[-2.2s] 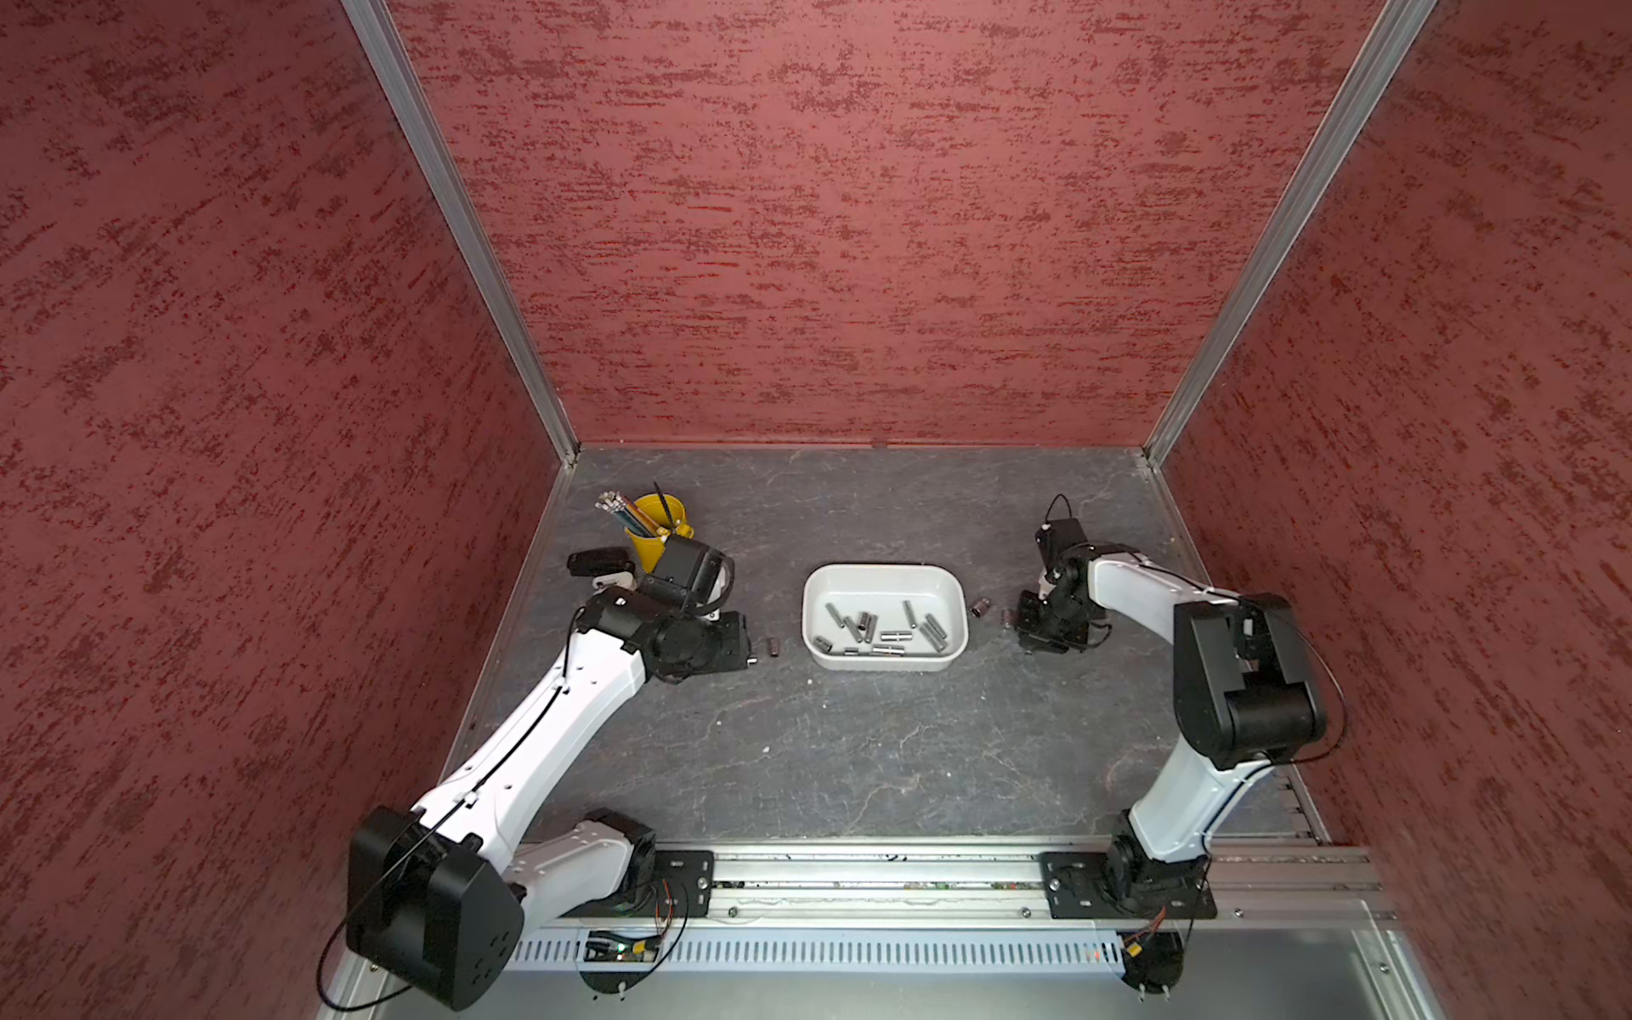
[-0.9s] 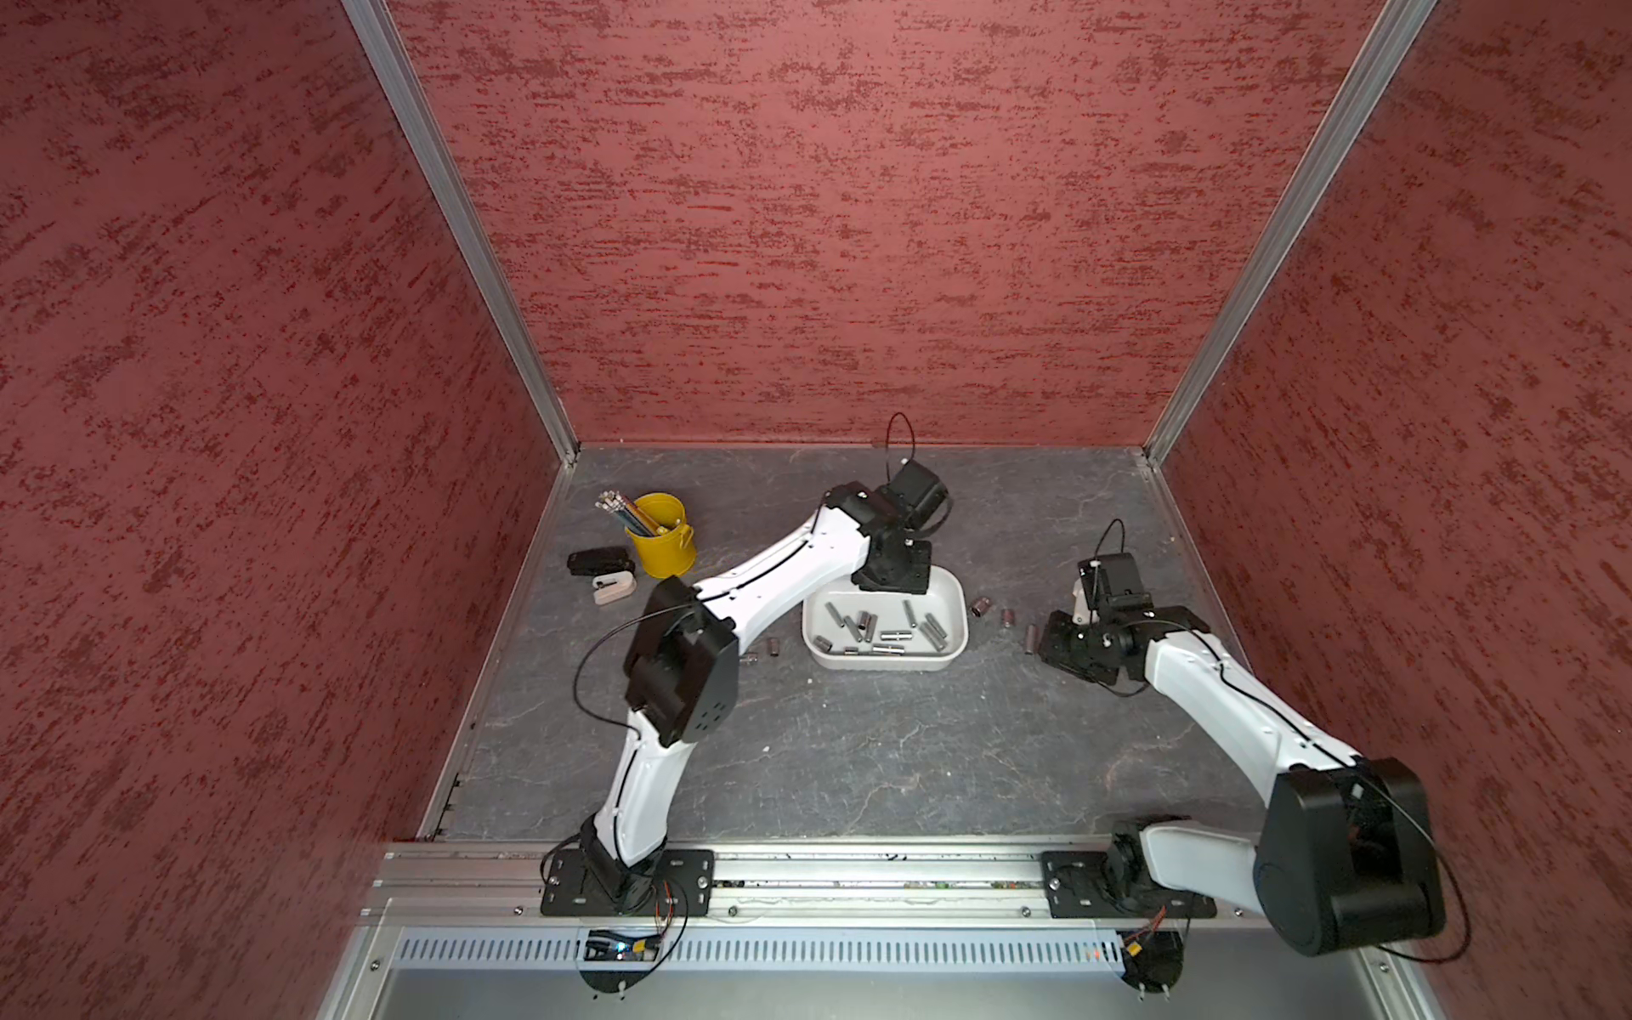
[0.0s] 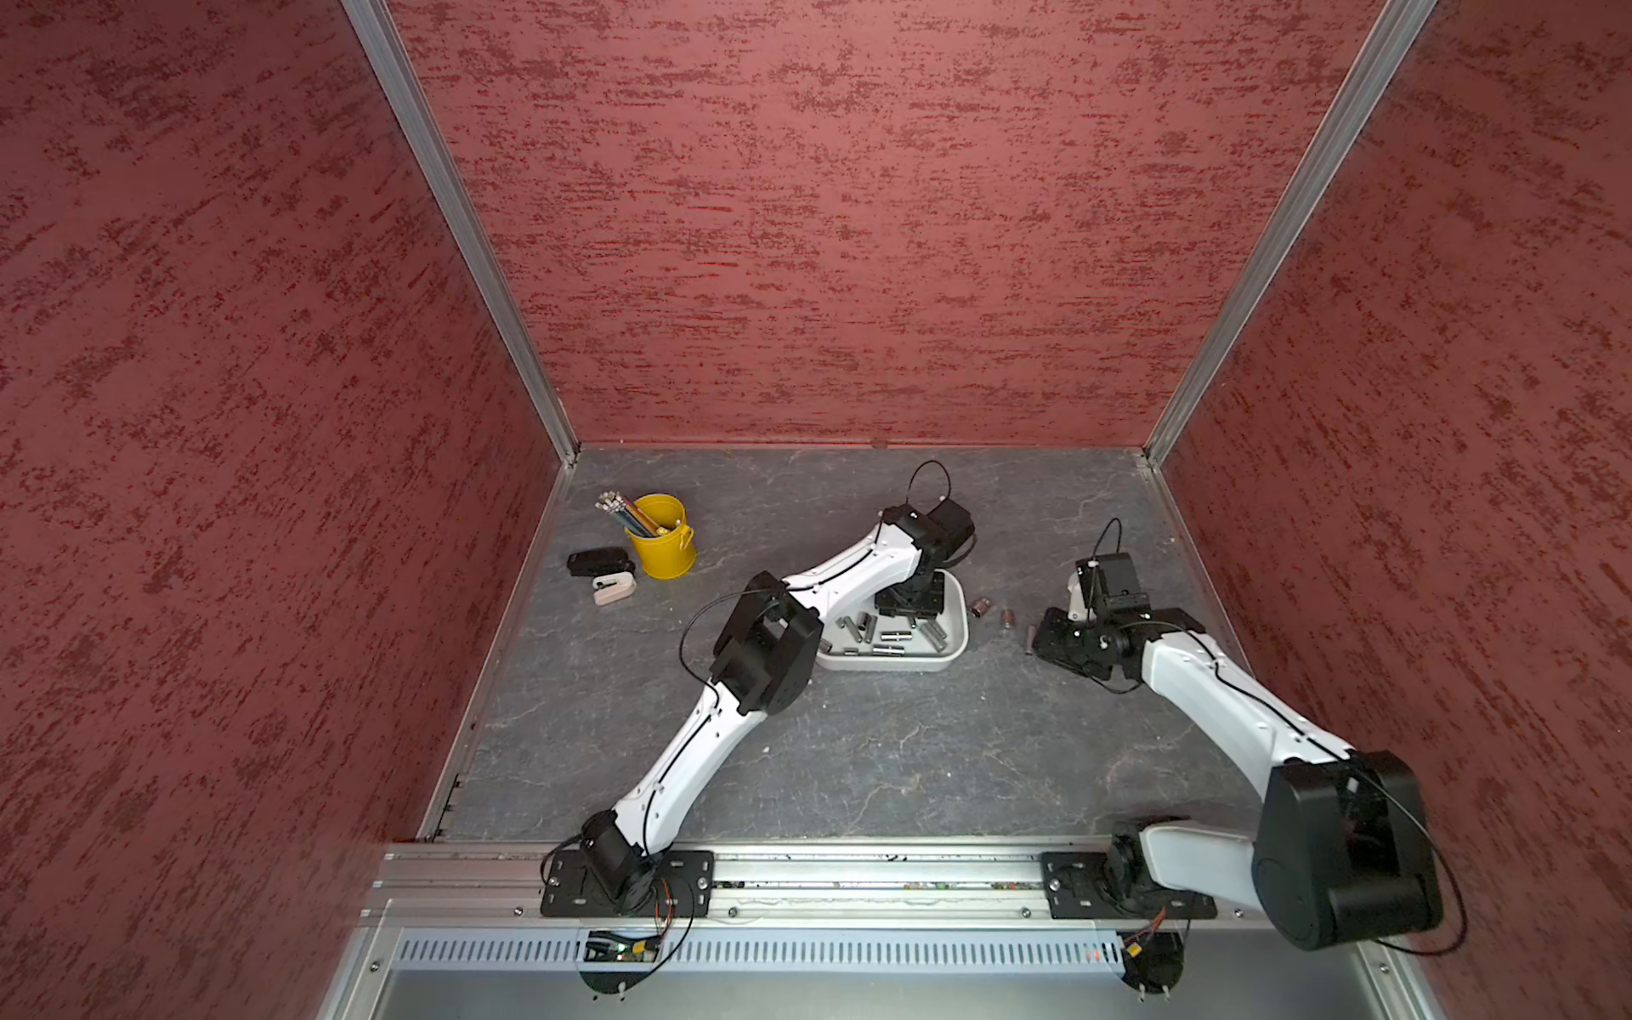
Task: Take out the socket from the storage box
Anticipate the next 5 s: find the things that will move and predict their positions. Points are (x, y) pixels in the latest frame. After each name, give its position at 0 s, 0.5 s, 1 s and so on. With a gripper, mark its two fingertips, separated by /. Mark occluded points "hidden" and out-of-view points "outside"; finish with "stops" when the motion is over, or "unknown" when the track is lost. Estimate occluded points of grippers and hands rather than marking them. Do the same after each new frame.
long metal socket: (910, 615) (903, 615) (894, 593) hidden hidden hidden hidden (829, 711) stops
robot's left gripper: (895, 612)/(919, 614) (900, 610)/(905, 611) (896, 581)/(902, 581) (837, 653)/(843, 653) (828, 705)/(835, 705) (821, 711)/(836, 711) (815, 706)/(844, 706) (739, 642)/(773, 635) (700, 650)/(733, 642) stops
robot's right gripper: (1033, 643)/(1049, 650) (1031, 644)/(1048, 651) (1030, 644)/(1046, 651) (1030, 644)/(1046, 651) (1030, 644)/(1046, 651) (1029, 646)/(1045, 653) (1027, 647)/(1044, 654) (946, 581)/(963, 583) (823, 602)/(840, 599) (830, 610)/(843, 607) (835, 614)/(841, 612)

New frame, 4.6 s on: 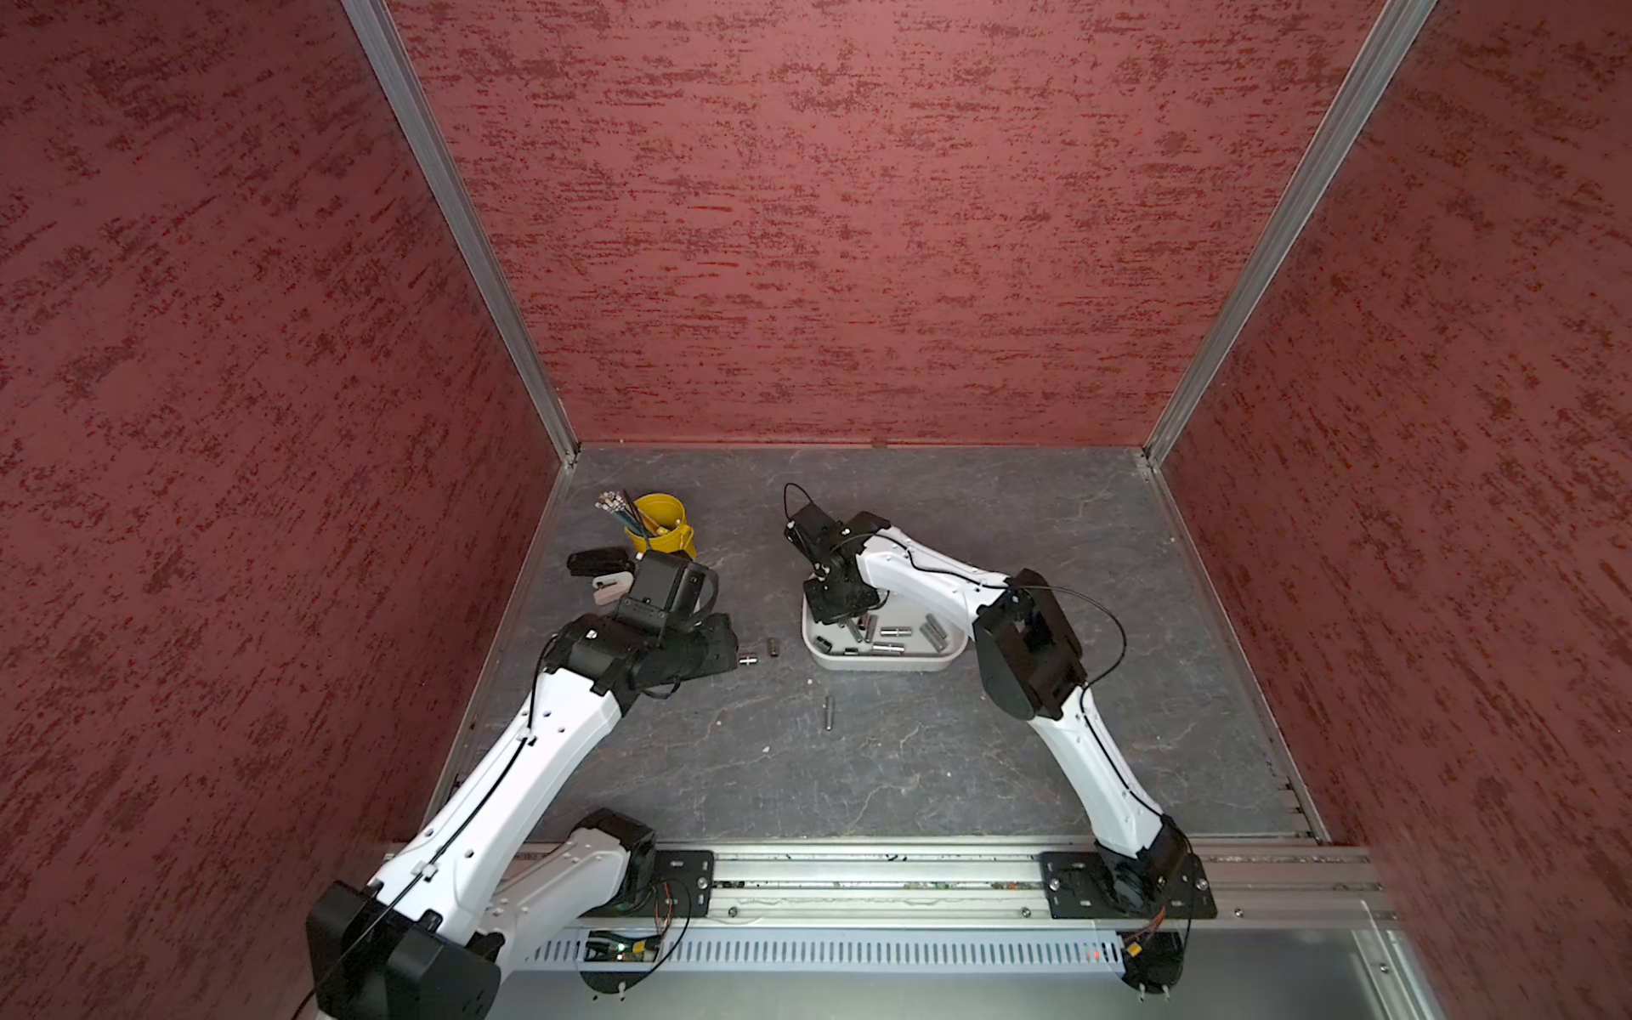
robot's left gripper: (700, 652)/(735, 644) (697, 651)/(733, 643) (698, 651)/(733, 643) (700, 652)/(736, 645) (701, 652)/(736, 645) (701, 652)/(736, 645) (702, 653)/(738, 646) (707, 651)/(745, 644) (824, 595)/(860, 595) (856, 611)/(887, 609) (852, 618)/(880, 617)
robot's right gripper: (832, 614)/(844, 611) (835, 614)/(840, 612) (843, 581)/(849, 580) (866, 656)/(873, 657) (847, 711)/(853, 712) (842, 713)/(850, 713) (837, 711)/(851, 713) (847, 691)/(872, 693) (973, 657)/(997, 663) (967, 650)/(988, 656) (964, 652)/(985, 657)

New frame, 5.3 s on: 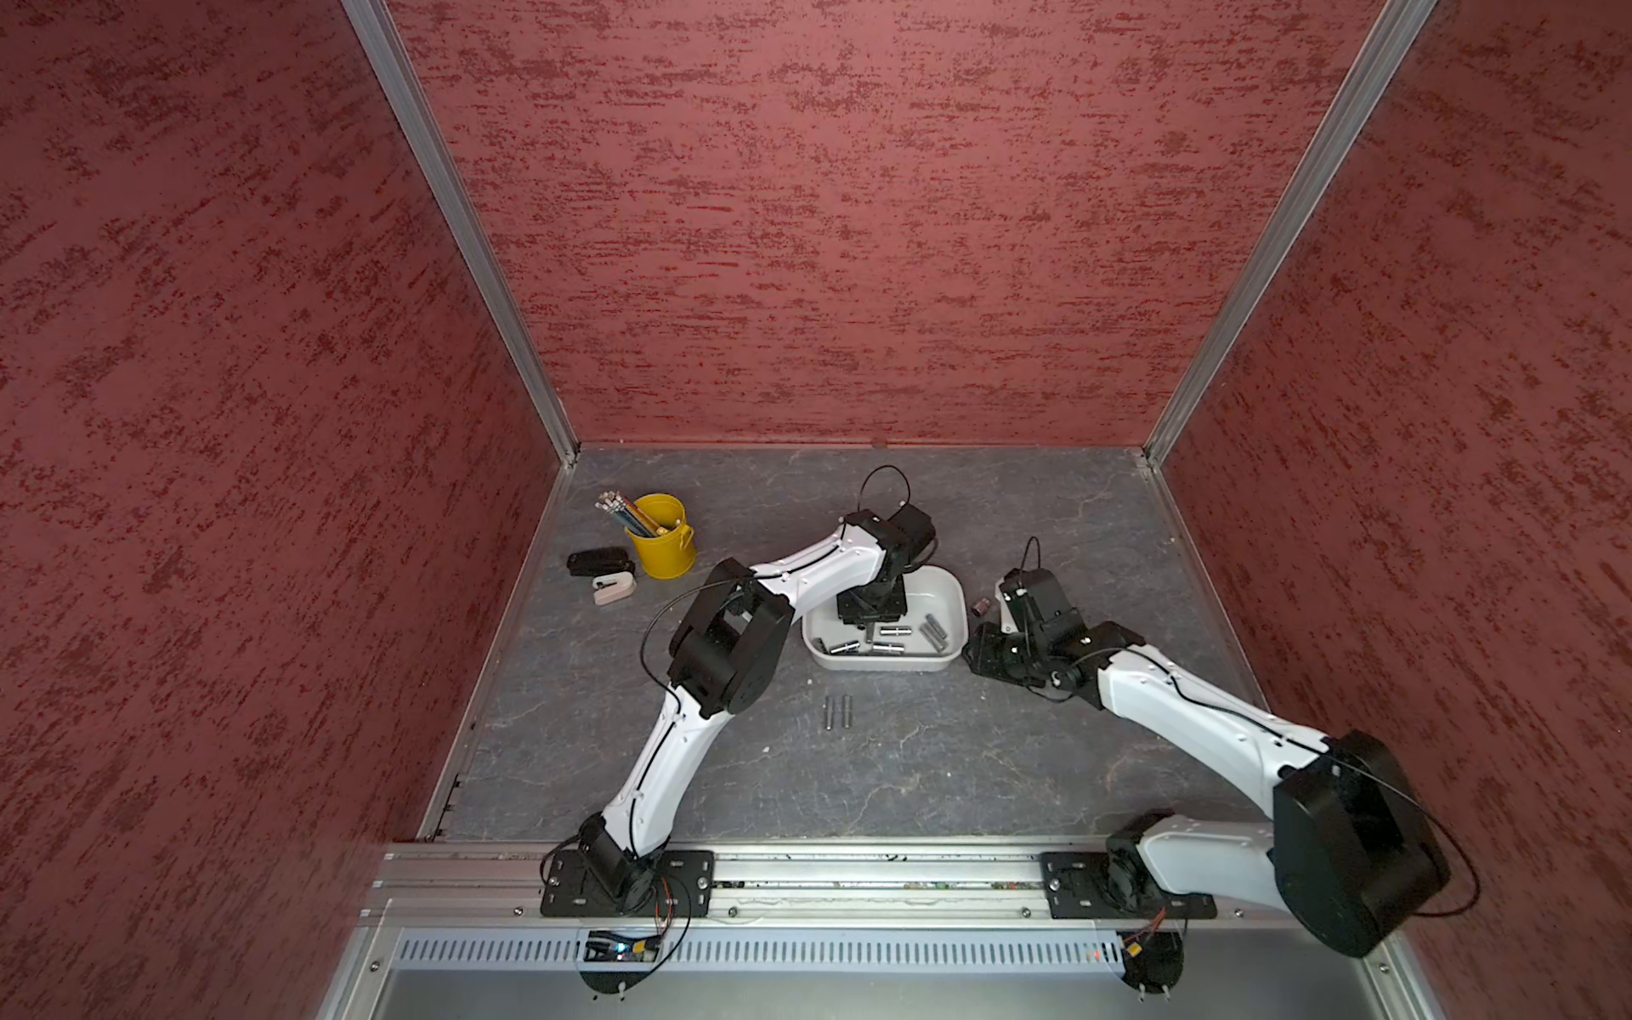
robot's left gripper: (856, 620)/(878, 619) (866, 617)/(871, 616) (865, 614)/(871, 614) (861, 591)/(868, 591) (845, 604)/(857, 604) (841, 608)/(859, 608) (840, 603)/(855, 603) (842, 600)/(852, 600) (809, 599)/(820, 598) (712, 691)/(723, 688) (722, 678)/(733, 675)

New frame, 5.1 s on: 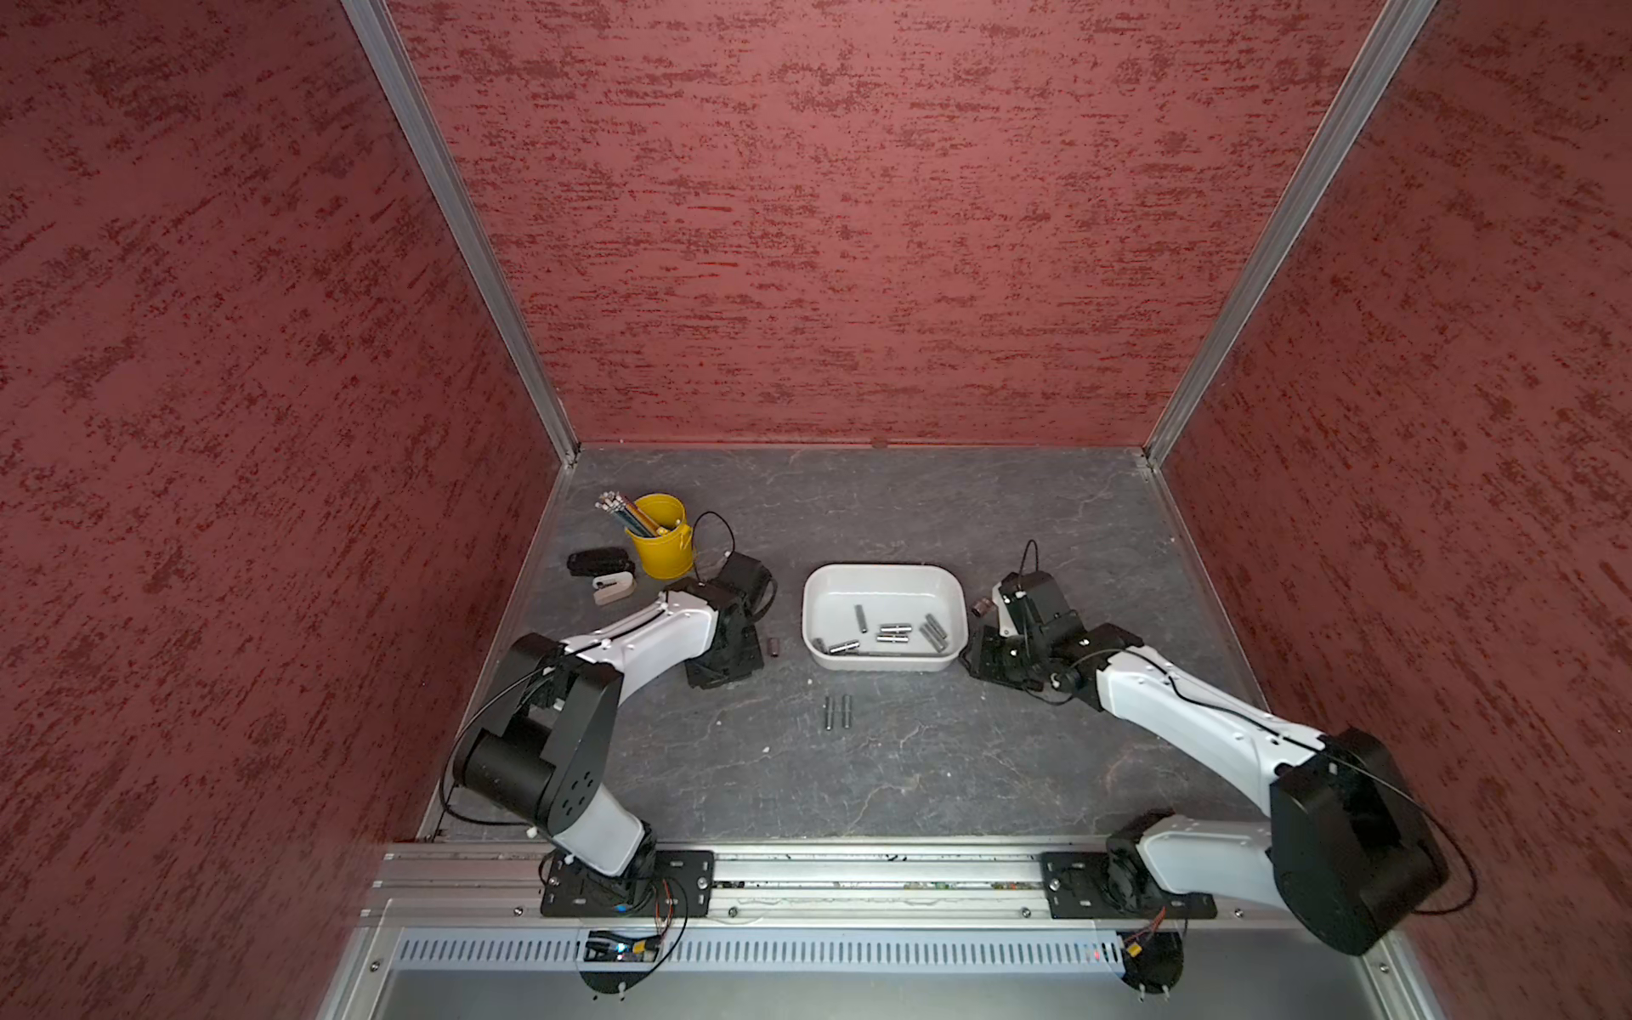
robot's right gripper: (960, 657)/(981, 663) (956, 641)/(977, 645) (872, 586)/(894, 586) (854, 602)/(874, 601) (856, 615)/(869, 614) (858, 610)/(863, 610) (864, 569)/(870, 569) (882, 671)/(888, 671) (861, 700)/(867, 701) stops

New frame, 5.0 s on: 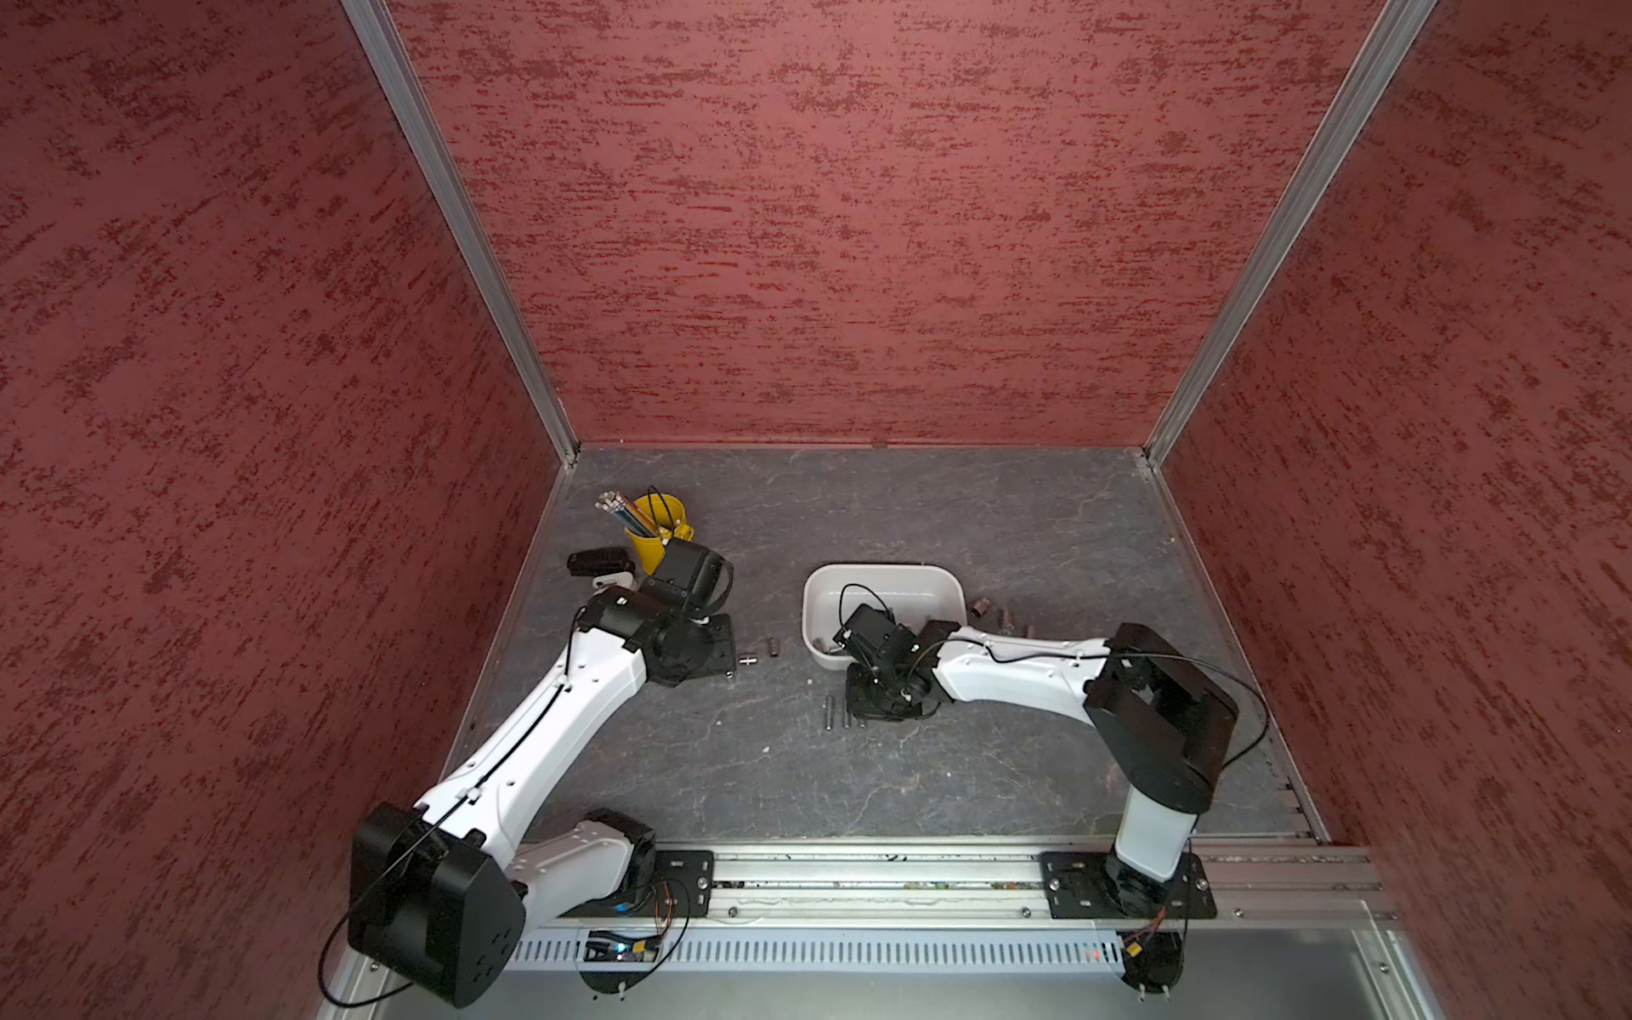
robot's left gripper: (697, 660)/(730, 655) (699, 660)/(733, 654) (788, 603)/(821, 603) (876, 598)/(907, 606) (880, 626)/(911, 636) (878, 640)/(904, 649) (882, 639)/(890, 641) (878, 606)/(886, 608) (827, 598)/(837, 600) stops
robot's right gripper: (857, 706)/(870, 708) (858, 695)/(881, 697) (939, 658)/(962, 658) (980, 658)/(1005, 663) (974, 659)/(999, 664) stops

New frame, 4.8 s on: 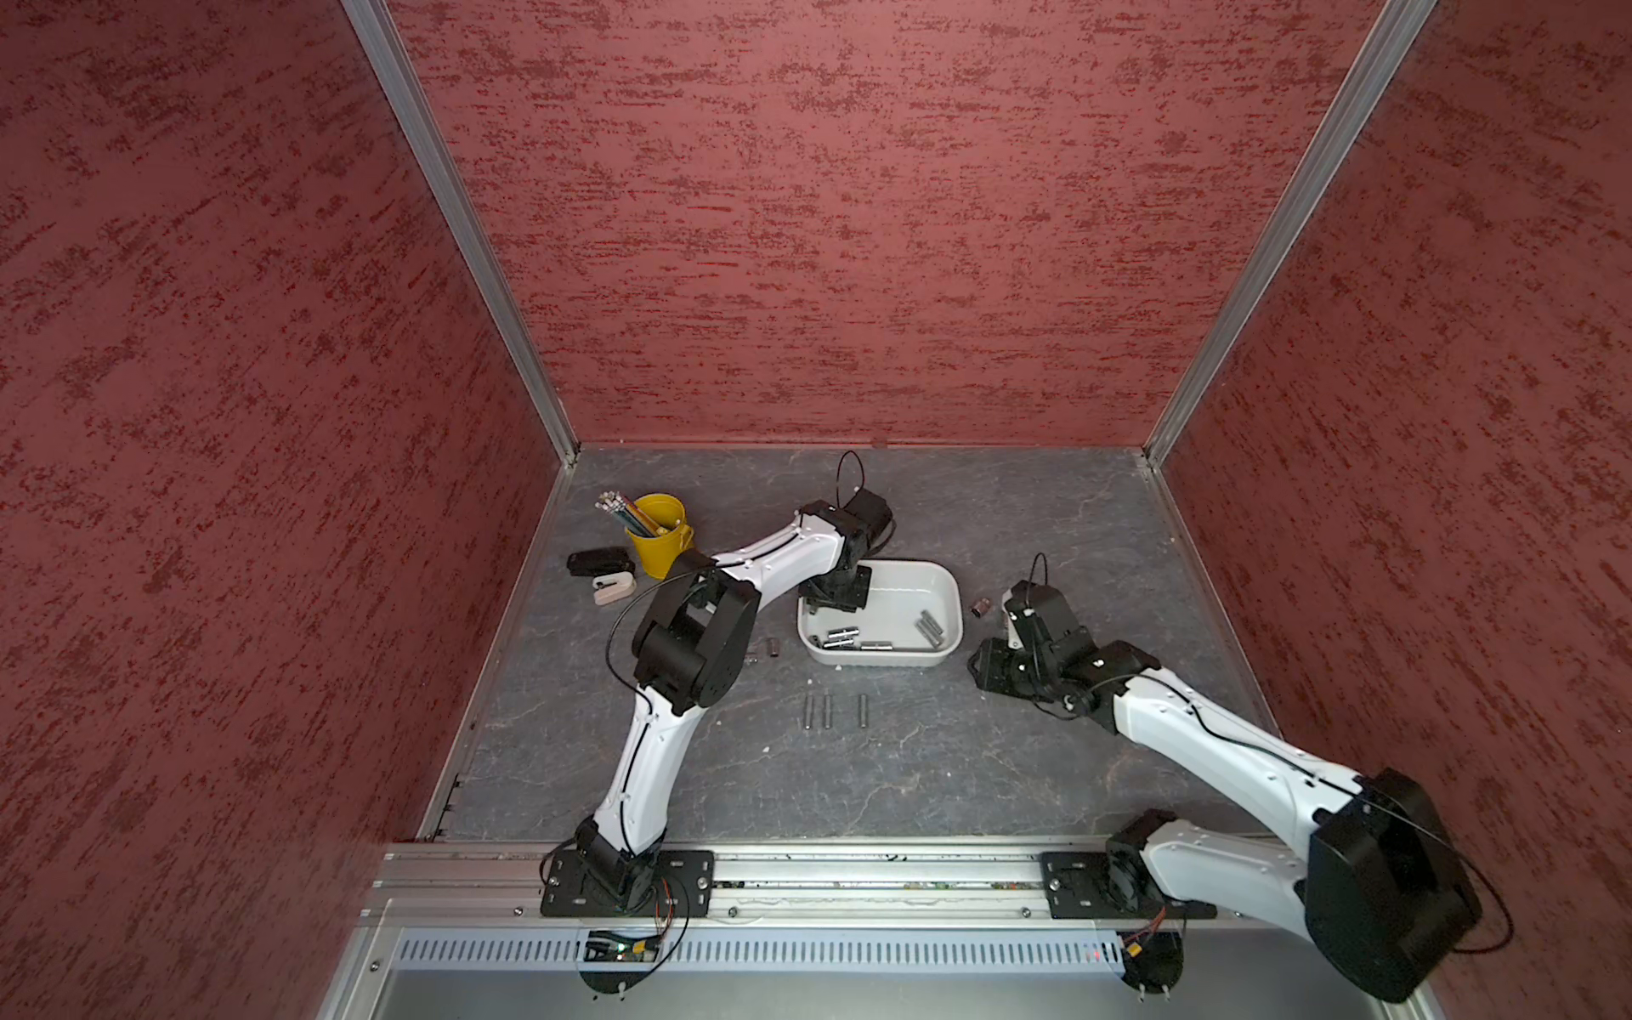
robot's left gripper: (825, 601)/(843, 605) (823, 590)/(838, 594) (824, 600)/(841, 604) (834, 603)/(856, 604) (864, 604)/(892, 607) (864, 615)/(873, 616) (844, 591)/(852, 592) (708, 660)/(717, 657) (699, 696)/(707, 693) stops

